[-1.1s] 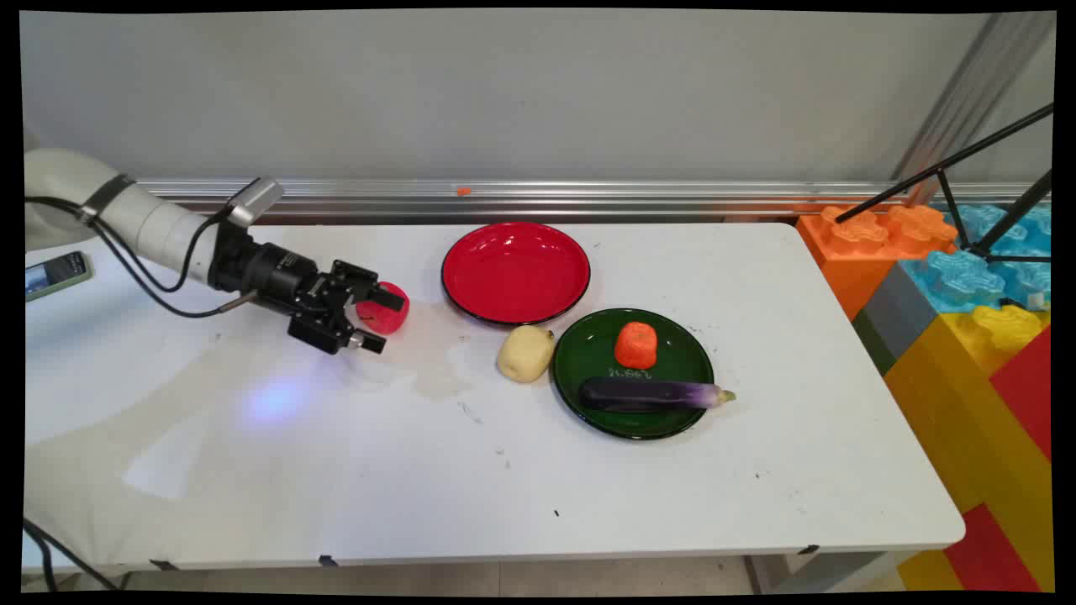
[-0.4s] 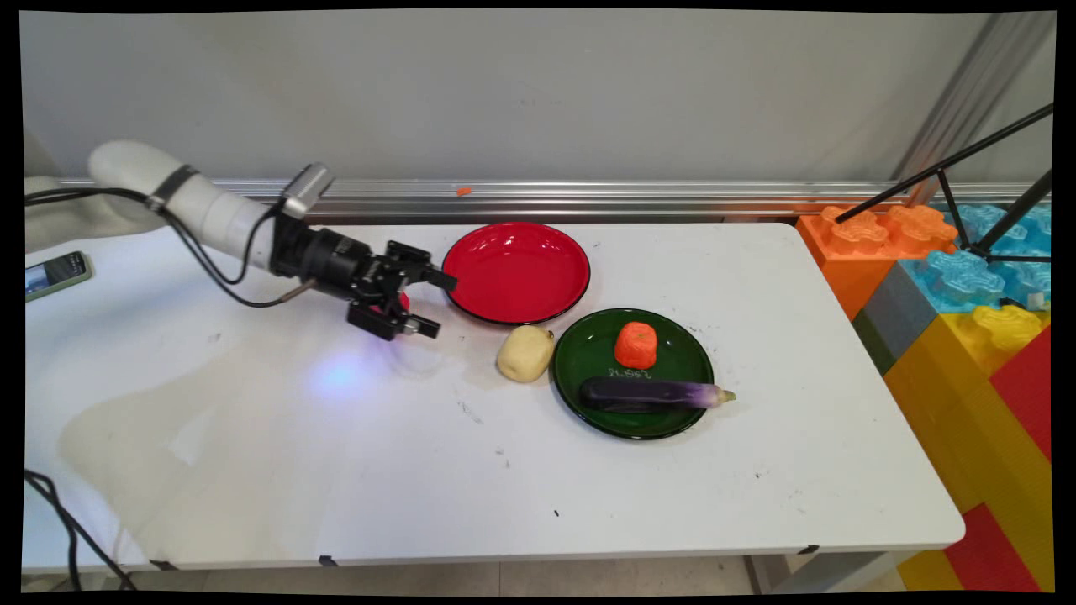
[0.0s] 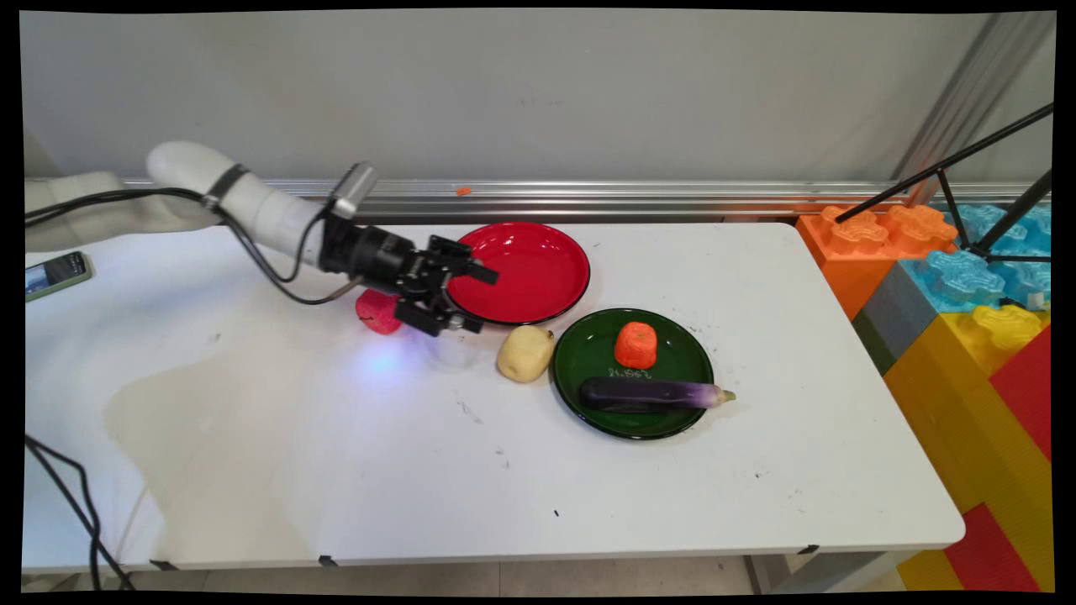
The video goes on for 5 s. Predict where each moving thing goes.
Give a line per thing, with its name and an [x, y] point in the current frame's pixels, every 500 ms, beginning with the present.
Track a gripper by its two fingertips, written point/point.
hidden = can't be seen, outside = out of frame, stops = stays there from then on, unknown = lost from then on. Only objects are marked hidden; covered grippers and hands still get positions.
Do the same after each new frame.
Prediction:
orange toy vegetable: [635, 344] [635, 344] [635, 344] [635, 344] [635, 344] [636, 345] [637, 345] [638, 346] [639, 340] [639, 332] [625, 324]
black robot gripper: [498, 277]/[481, 326] [554, 271]/[543, 319] [592, 274]/[583, 321] [615, 291]/[606, 334] [630, 310]/[618, 355] [636, 318]/[626, 358] [640, 321]/[633, 359] [644, 325]/[640, 361] [645, 321]/[643, 354] [644, 315]/[644, 342] [630, 306]/[630, 338]

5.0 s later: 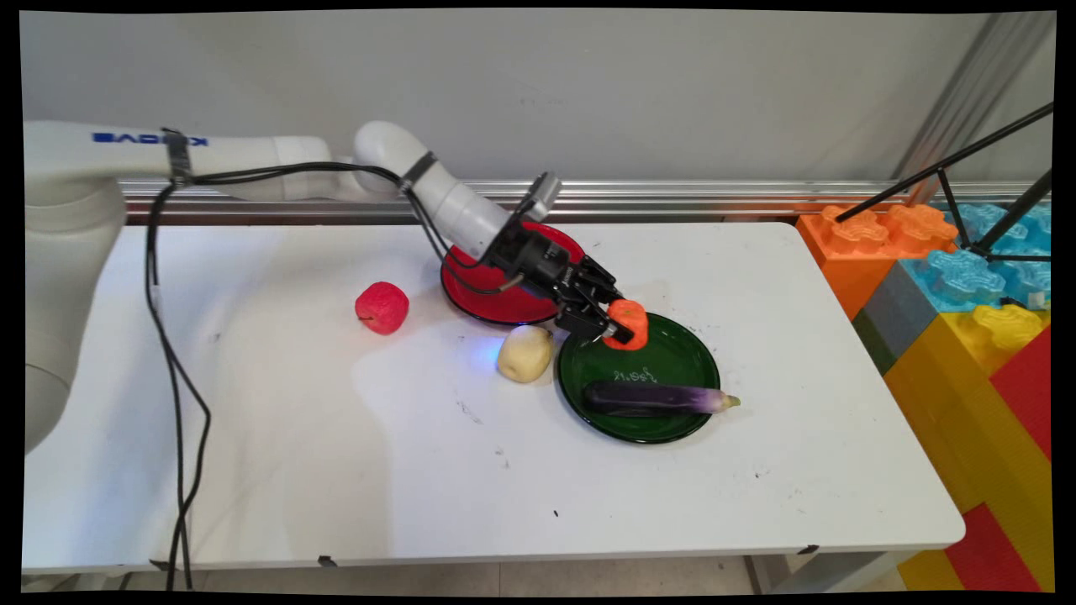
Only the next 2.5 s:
orange toy vegetable: [625, 324] [592, 315] [538, 313] [493, 326] [473, 346] [467, 356]
black robot gripper: [630, 306]/[630, 338] [599, 295]/[597, 328] [544, 294]/[540, 327] [500, 308]/[494, 341] [482, 329]/[475, 361] [476, 339]/[469, 371]

